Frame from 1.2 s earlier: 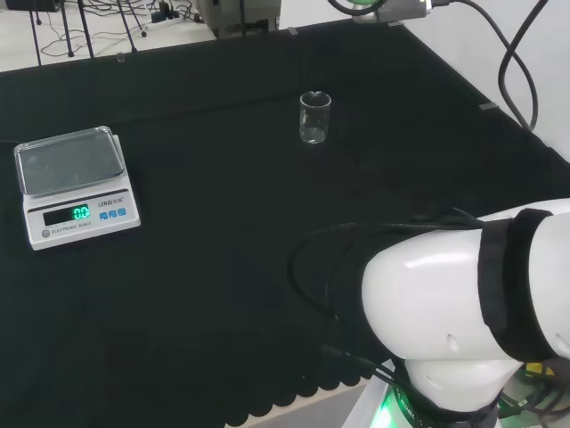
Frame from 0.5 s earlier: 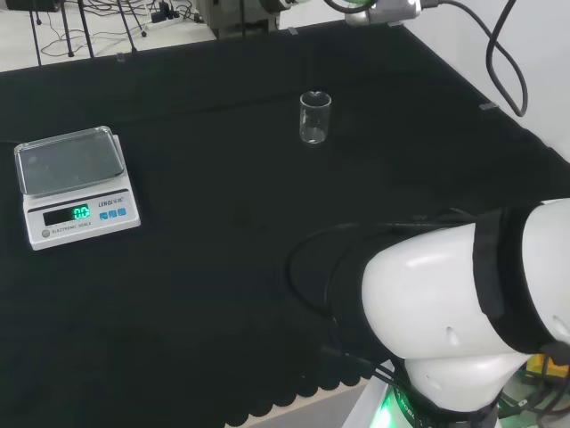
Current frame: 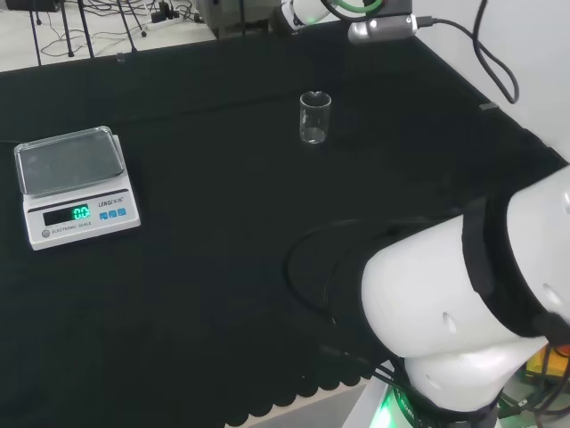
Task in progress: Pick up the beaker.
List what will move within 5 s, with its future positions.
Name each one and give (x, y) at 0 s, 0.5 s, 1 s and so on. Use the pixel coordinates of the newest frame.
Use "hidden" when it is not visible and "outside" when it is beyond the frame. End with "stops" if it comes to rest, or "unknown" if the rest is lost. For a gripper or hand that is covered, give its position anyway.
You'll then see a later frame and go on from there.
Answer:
robot's hand: outside (297, 11) (312, 22) (316, 10) (321, 46) (325, 57) (312, 73) (309, 78) (308, 85) (302, 98) (300, 104)

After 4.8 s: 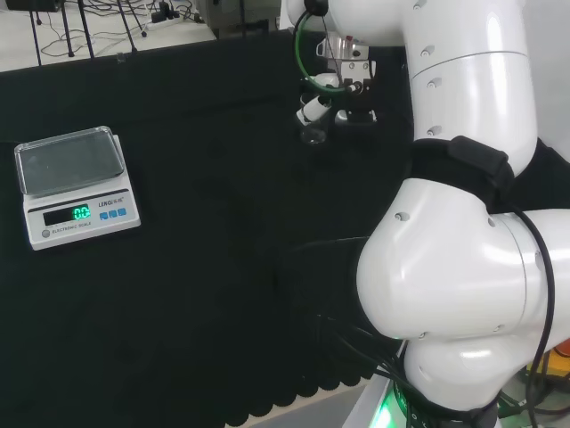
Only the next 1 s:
robot's hand: (300, 102) (308, 113) (307, 121)

